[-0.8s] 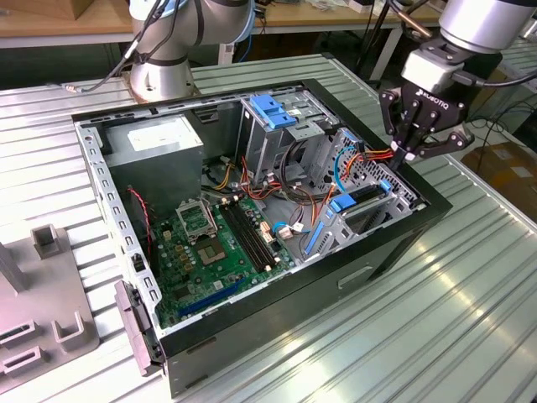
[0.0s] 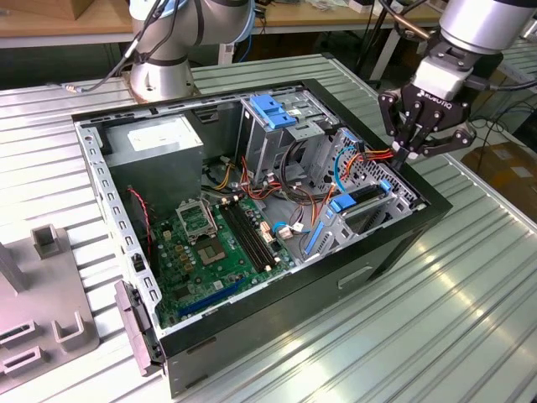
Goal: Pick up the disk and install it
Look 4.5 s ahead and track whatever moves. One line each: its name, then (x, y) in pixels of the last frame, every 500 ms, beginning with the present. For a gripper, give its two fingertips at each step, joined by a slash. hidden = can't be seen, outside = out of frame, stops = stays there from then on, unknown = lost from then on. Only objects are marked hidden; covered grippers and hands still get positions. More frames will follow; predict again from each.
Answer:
gripper: (399, 161)/(399, 161) (400, 160)/(400, 160) (401, 160)/(401, 160) (402, 157)/(402, 157) (401, 154)/(401, 154) (397, 150)/(405, 154) (397, 149)/(405, 153) (393, 146)/(407, 151) stops

